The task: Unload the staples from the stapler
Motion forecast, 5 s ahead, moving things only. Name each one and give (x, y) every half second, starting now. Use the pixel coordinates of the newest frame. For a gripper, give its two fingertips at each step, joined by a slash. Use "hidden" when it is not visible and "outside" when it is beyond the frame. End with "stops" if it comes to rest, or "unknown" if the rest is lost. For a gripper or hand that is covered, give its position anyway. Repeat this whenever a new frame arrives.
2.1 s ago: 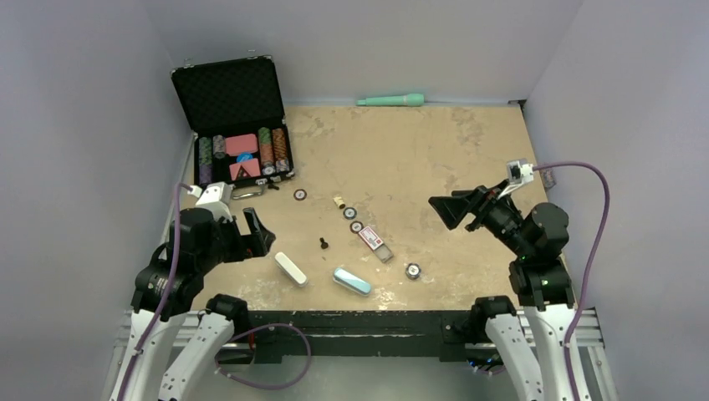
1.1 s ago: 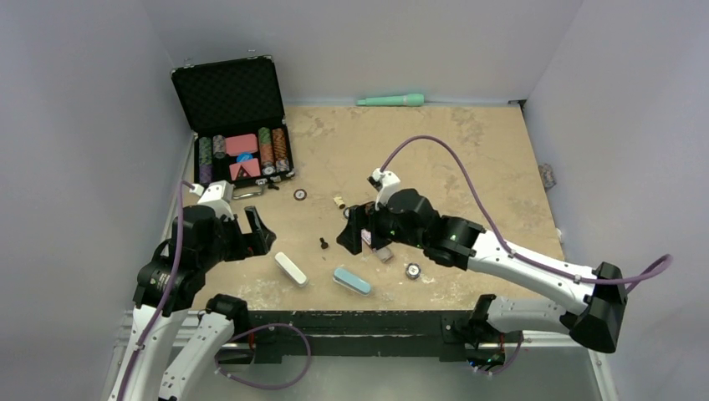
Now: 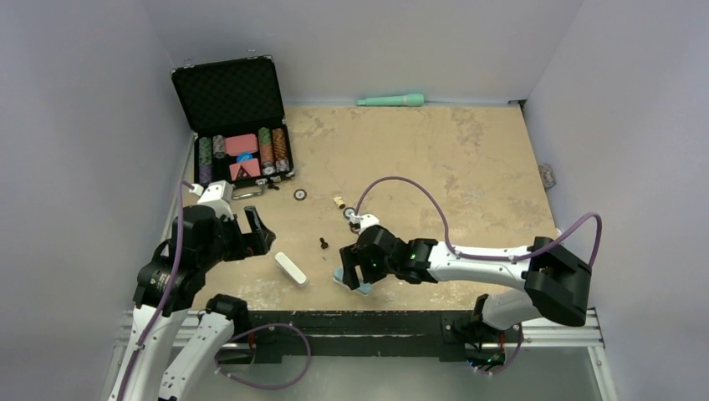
light blue stapler: (352, 281) (352, 281) (352, 280) (352, 280) (351, 279) hidden (345, 278) (336, 273) (333, 267) (341, 250) (339, 241)
robot's left gripper: (240, 239)/(273, 234) (240, 239)/(273, 234) (240, 239)/(273, 234) (240, 239)/(273, 234) (240, 239)/(273, 234) (240, 239)/(273, 234) (236, 239)/(269, 233) (229, 241)/(264, 233) (257, 236)/(286, 236) (295, 234)/(307, 247) (307, 231)/(308, 249)
robot's right gripper: (344, 280)/(367, 269) (346, 287)/(367, 277) (349, 291)/(364, 284) (348, 294)/(364, 287) (346, 294)/(361, 288) (347, 293)/(358, 289) (344, 291)/(353, 287) (334, 284)/(343, 281) (332, 278)/(339, 276) (343, 260)/(348, 258) (340, 252)/(344, 251)

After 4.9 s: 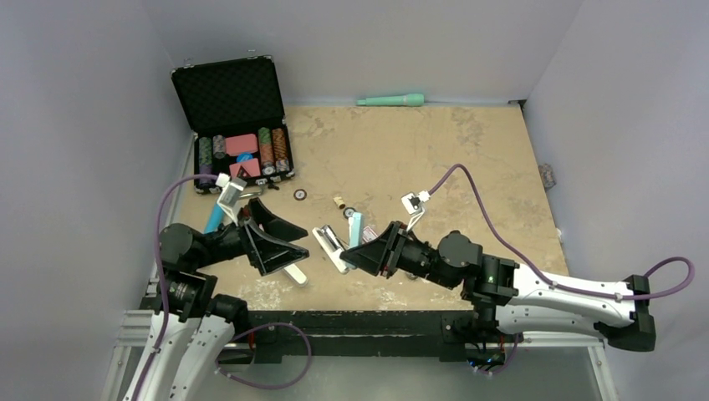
light blue stapler: (340, 243) (333, 234) (323, 231) (316, 233) (311, 234) (312, 237) (318, 246) (314, 254) (314, 259) (318, 261) (319, 264)
robot's left gripper: (307, 231)/(308, 249) (310, 229)/(309, 243) (309, 223)/(305, 237) (308, 222)/(303, 233) (307, 223)/(304, 229) (306, 226)/(305, 231) (305, 235)/(307, 238) (301, 245)/(307, 244) (302, 253)/(309, 250) (310, 248)/(318, 246) (315, 252)/(322, 252)
robot's right gripper: (342, 254)/(346, 252) (332, 245)/(336, 243) (322, 242)/(325, 240) (315, 245)/(319, 242) (311, 246)/(315, 244) (313, 251)/(322, 245) (336, 253)/(345, 251) (345, 263)/(354, 262) (339, 269)/(349, 269) (340, 236)/(340, 236) (335, 242)/(335, 242)

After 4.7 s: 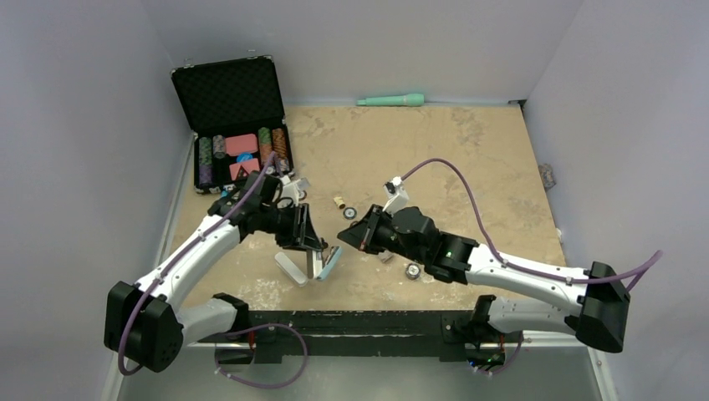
light blue stapler: (320, 261) (319, 265) (318, 267) (317, 267) (316, 270) (314, 274) (311, 279) (312, 270) (312, 263) (316, 260) (326, 252)
robot's right gripper: (339, 235)/(339, 235) (335, 247)/(335, 247) (328, 251)/(328, 251) (323, 252)/(323, 252) (322, 256)/(322, 256) (324, 278)/(324, 278) (321, 288)/(321, 288) (326, 309)/(326, 309) (331, 322)/(331, 322) (314, 321)/(337, 316) (311, 312)/(332, 306)

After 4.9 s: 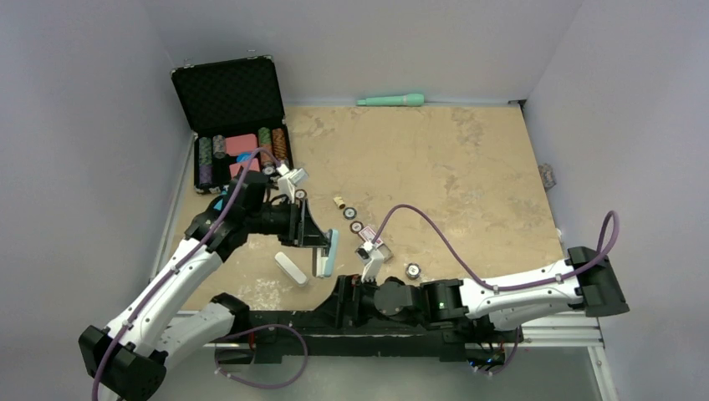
light blue stapler: (326, 253) (326, 248) (325, 246) (322, 247) (320, 249) (320, 248) (319, 247) (318, 248) (325, 245) (348, 229) (377, 199)
robot's left gripper: (324, 242)/(330, 243) (327, 232)/(330, 233) (326, 233)/(326, 233) (323, 233)/(321, 234) (321, 234)/(319, 236) (321, 233)/(318, 235) (320, 233)/(317, 235) (318, 234)/(316, 236) (305, 235)/(313, 243) (267, 237)/(295, 244) (260, 239)/(290, 246)
robot's right gripper: (311, 314)/(333, 307) (317, 306)/(333, 296) (327, 295)/(337, 280) (324, 276)/(337, 262) (315, 263)/(329, 251) (308, 266)/(319, 255) (307, 264)/(314, 256) (306, 265)/(310, 260) (310, 267)/(316, 262) (338, 242)/(345, 240) (384, 195)/(393, 196)

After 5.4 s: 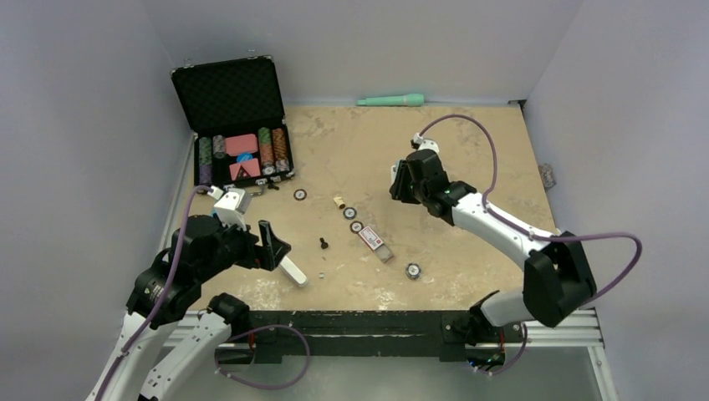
light blue stapler: (399, 179) (387, 180) (380, 189) (372, 195) (362, 199) stops
robot's right gripper: (393, 190)/(402, 191) (382, 189)/(390, 190) (376, 195)/(384, 196) (366, 202)/(374, 203) (355, 206)/(367, 208) (359, 205)/(367, 206) (354, 208)/(376, 209) (331, 204)/(356, 201) (305, 249)/(327, 235) (285, 276)/(305, 258) (287, 279)/(306, 263)

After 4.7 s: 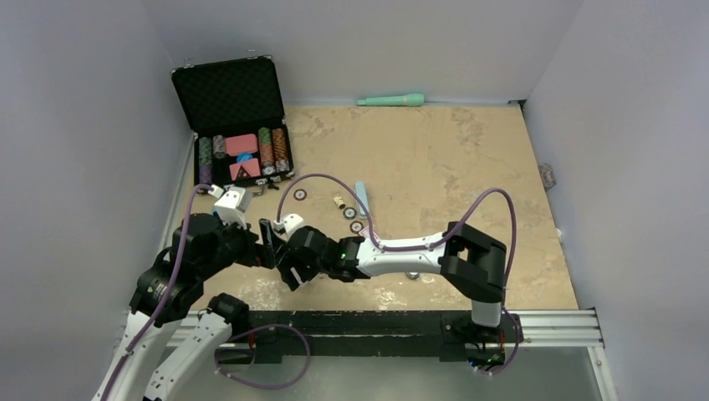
white stapler: (290, 268) hidden hidden hidden hidden (295, 270) (305, 273) (320, 270) (322, 266) (321, 264) (321, 256)
robot's left gripper: (259, 236)/(289, 244) (255, 236)/(286, 242) (249, 236)/(281, 241) (248, 236)/(281, 240) (248, 235)/(281, 240) (249, 236)/(281, 240) (249, 236)/(281, 241) (251, 236)/(282, 241) (253, 236)/(284, 242) (263, 239)/(292, 246) (279, 235)/(297, 251)
robot's right gripper: (284, 277)/(304, 259) (288, 279)/(303, 266) (291, 280)/(304, 269) (294, 279)/(304, 272) (295, 278)/(303, 272) (298, 284)/(305, 278) (308, 289)/(316, 284) (319, 288)/(327, 285) (320, 283)/(327, 281) (320, 281)/(325, 279) (318, 274)/(321, 271)

